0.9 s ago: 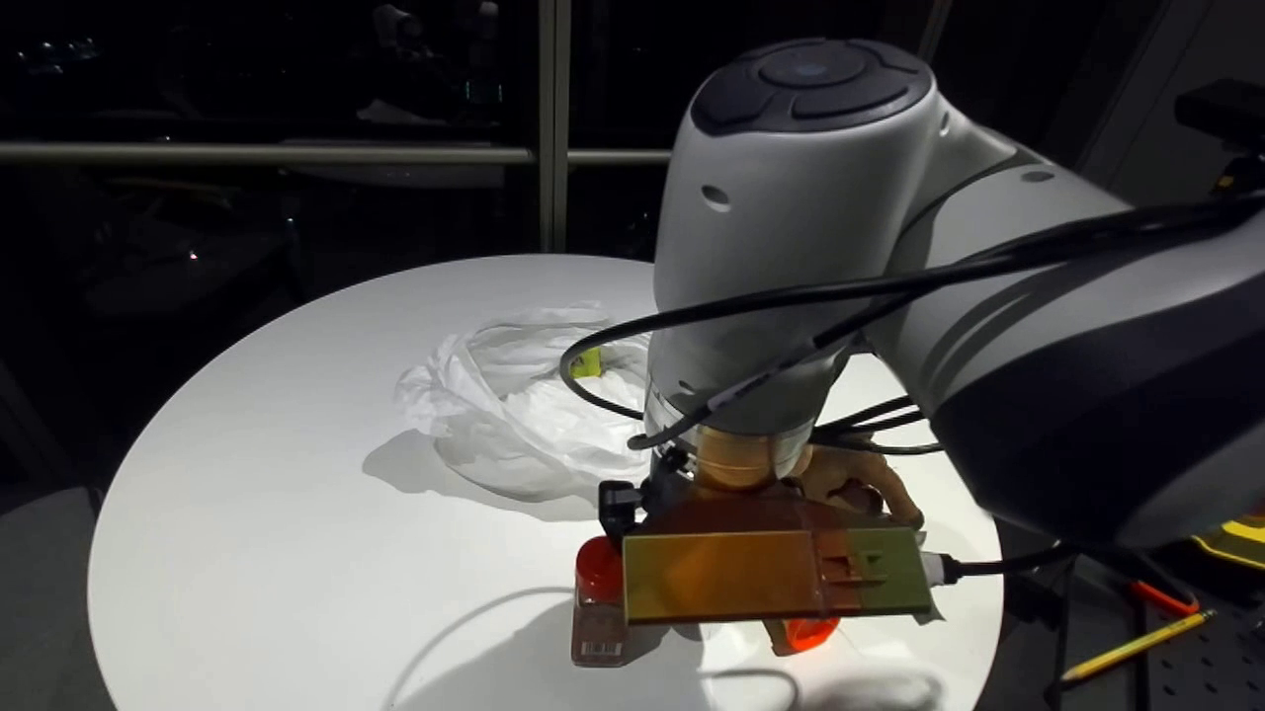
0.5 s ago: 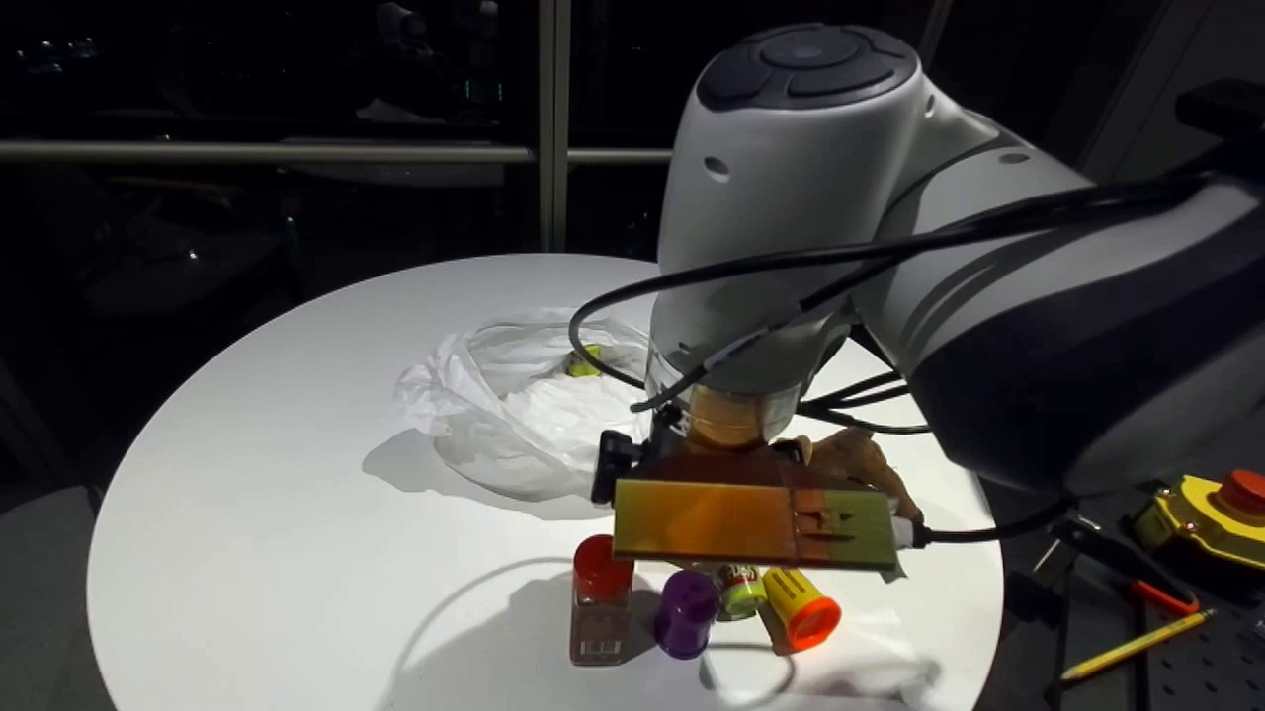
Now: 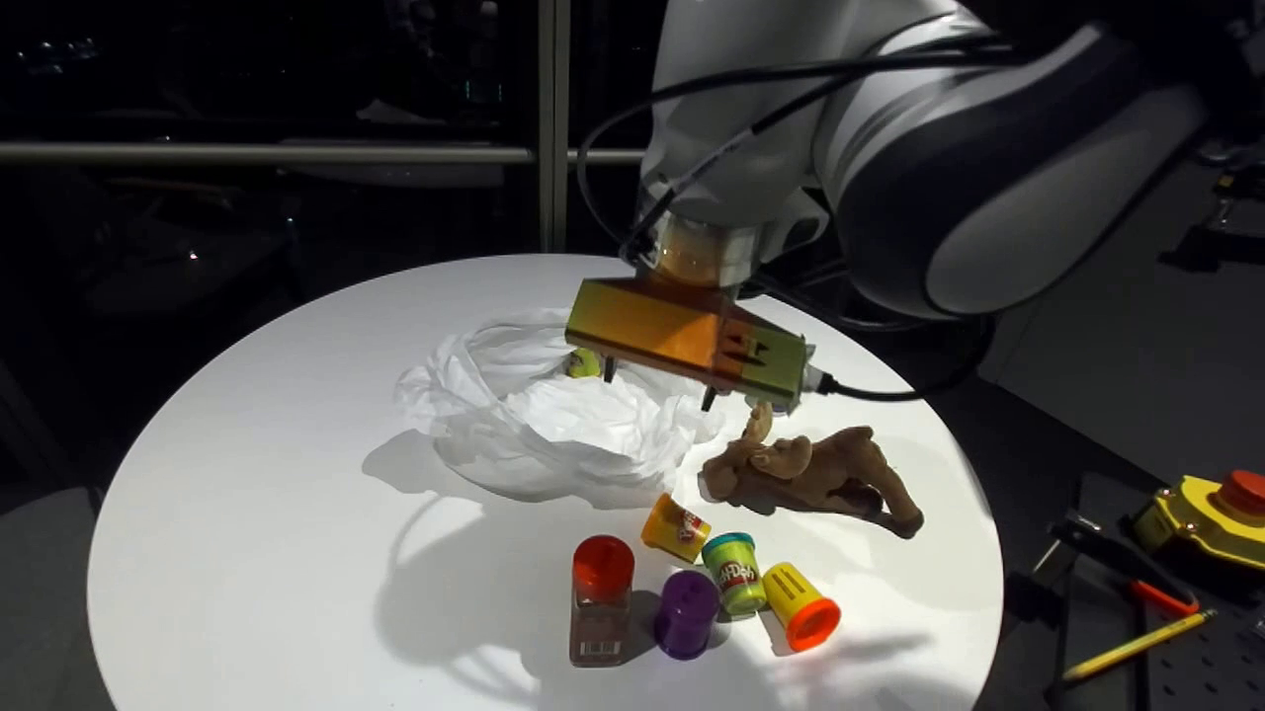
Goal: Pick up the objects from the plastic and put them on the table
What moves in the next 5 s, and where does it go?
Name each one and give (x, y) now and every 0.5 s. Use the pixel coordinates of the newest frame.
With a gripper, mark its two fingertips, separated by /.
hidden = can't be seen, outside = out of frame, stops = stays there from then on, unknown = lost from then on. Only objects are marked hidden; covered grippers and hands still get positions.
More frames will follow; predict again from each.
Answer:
green Play-Doh tub with pink lid: (583, 361) (583, 361) (583, 361) hidden hidden (621, 344) (621, 344) (621, 344) (621, 344) hidden hidden
white plastic bag: (559, 407) (559, 407) (559, 407) (559, 407) (559, 407) (586, 391) (603, 382) stops
gripper: (701, 402)/(612, 377) (693, 358)/(617, 342) (637, 390)/(564, 382) (618, 392)/(547, 393) (611, 377)/(543, 376) (660, 350)/(599, 347) (682, 338)/(624, 336) (664, 345)/(605, 343) (662, 346)/(605, 346) (656, 334)/(601, 334) (640, 338)/(613, 338)

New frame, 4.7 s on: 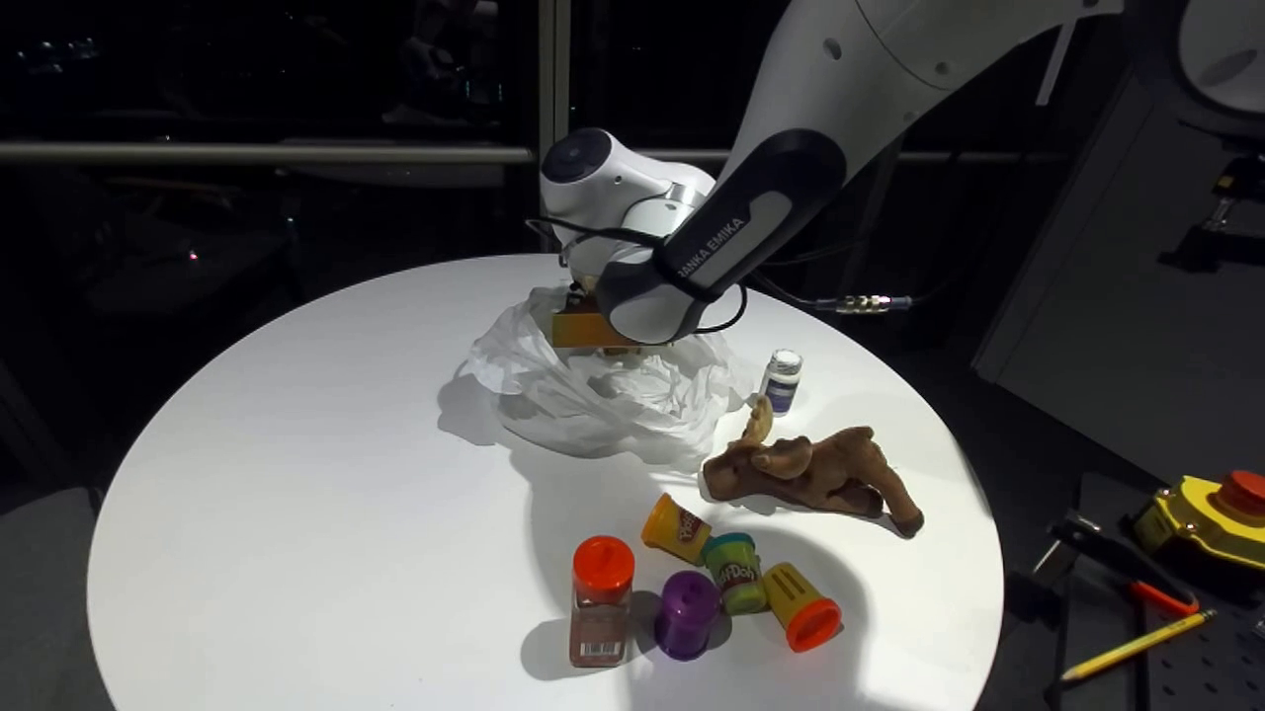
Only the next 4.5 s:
green Play-Doh tub with pink lid: hidden hidden (611, 340) (621, 343) (643, 355) (695, 435) (744, 492) (790, 536) (810, 555) (805, 559)
white plastic bag: (607, 377) (597, 379) (588, 381) (573, 391) stops
gripper: (652, 337)/(604, 338) (637, 336)/(612, 336) (626, 334)/(599, 335) (641, 339)/(609, 341) (666, 352)/(628, 352) (713, 431)/(667, 435) (784, 485)/(739, 489) (816, 487)/(749, 489) (799, 402)/(707, 392) (789, 317)/(695, 299)

